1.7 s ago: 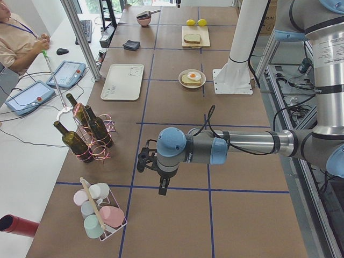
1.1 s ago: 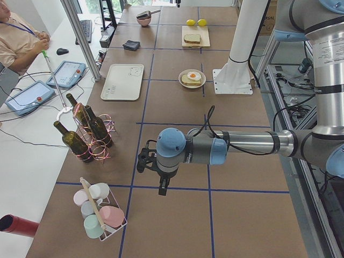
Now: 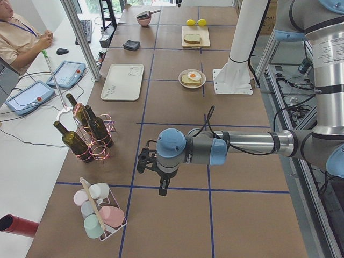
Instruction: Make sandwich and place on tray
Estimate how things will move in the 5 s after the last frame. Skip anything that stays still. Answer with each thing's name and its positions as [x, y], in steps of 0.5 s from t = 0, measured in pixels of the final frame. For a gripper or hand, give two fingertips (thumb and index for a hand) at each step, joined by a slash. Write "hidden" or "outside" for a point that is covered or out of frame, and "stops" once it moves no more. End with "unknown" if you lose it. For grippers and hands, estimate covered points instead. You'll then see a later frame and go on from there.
plain bread slice: [192, 39] [192, 39] [192, 39] [192, 39] [192, 39] [192, 39] [192, 39] [193, 39] [192, 41] [190, 49] [189, 57]
robot's right gripper: [180, 9]/[178, 6] [182, 20]/[182, 18] [188, 32]/[187, 29] [190, 35]/[190, 33] [191, 36]/[191, 34] [192, 37]/[191, 35] [192, 38]/[192, 37] [192, 37]/[192, 37] [193, 36]/[193, 36] [187, 39]/[187, 39] [183, 48]/[183, 48]

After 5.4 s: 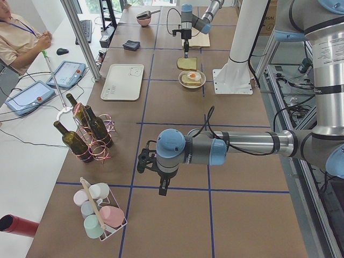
plain bread slice: [187, 63] [190, 75] stops
human hand on the left: [46, 35]/[50, 37] [46, 35]/[50, 37] [45, 35]/[50, 37] [45, 35]/[50, 37] [45, 35]/[49, 37] [45, 35]/[49, 37] [45, 35]/[49, 37] [44, 33]/[45, 32] [42, 30]/[40, 27] [41, 27]/[36, 22] [25, 17]/[28, 11]
robot's left gripper: [164, 190]/[168, 170] [164, 190]/[168, 170] [164, 190]/[168, 170] [163, 190]/[168, 170] [158, 184]/[165, 165] [142, 169]/[153, 152] [144, 145]/[156, 132] [160, 121]/[169, 108] [178, 101]/[182, 88] [189, 95]/[190, 83] [189, 93]/[190, 84]
robot's right gripper: [187, 62]/[187, 62] [189, 72]/[189, 72] [190, 72]/[190, 71] [181, 62]/[180, 61] [171, 51]/[170, 48] [168, 34]/[166, 30] [170, 15]/[169, 10] [173, 8]/[172, 4] stops

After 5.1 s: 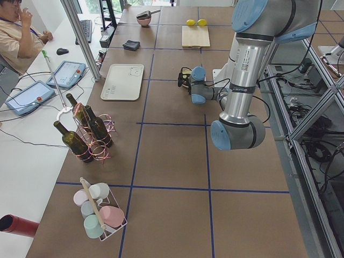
plain bread slice: [191, 77] [192, 76] [193, 75] [186, 73] [173, 71] [159, 69] [138, 70] [128, 73] [124, 76] [121, 78] [121, 78]
round white plate: [192, 79] [193, 78] [194, 77] [187, 75] [174, 73] [160, 70] [140, 71] [129, 74] [126, 77] [123, 79] [123, 79]
human hand on the left: [21, 14]/[26, 8] [20, 14]/[24, 8] [19, 14]/[23, 8] [24, 18]/[28, 14] [34, 26]/[38, 24] [43, 33]/[48, 34] [46, 35]/[50, 37] stops
robot's left gripper: [189, 93]/[190, 84] [190, 91]/[191, 86] [192, 89]/[192, 88] [192, 88]/[192, 87] [181, 87]/[181, 87] [160, 80]/[160, 80] [139, 81]/[139, 80] [127, 84]/[127, 83] [121, 86]/[121, 85] [119, 87]/[121, 81] [120, 81]/[124, 71]

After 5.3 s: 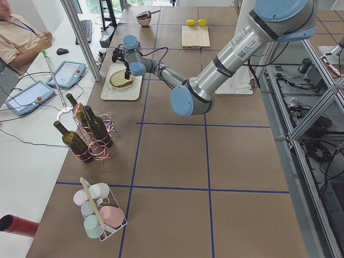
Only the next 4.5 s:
robot's left gripper: [129, 79]/[133, 68] [143, 86]/[149, 74] [137, 128]/[147, 116] [148, 176]/[157, 160] [161, 183]/[167, 165] [164, 188]/[169, 169] [166, 190]/[170, 171] stops

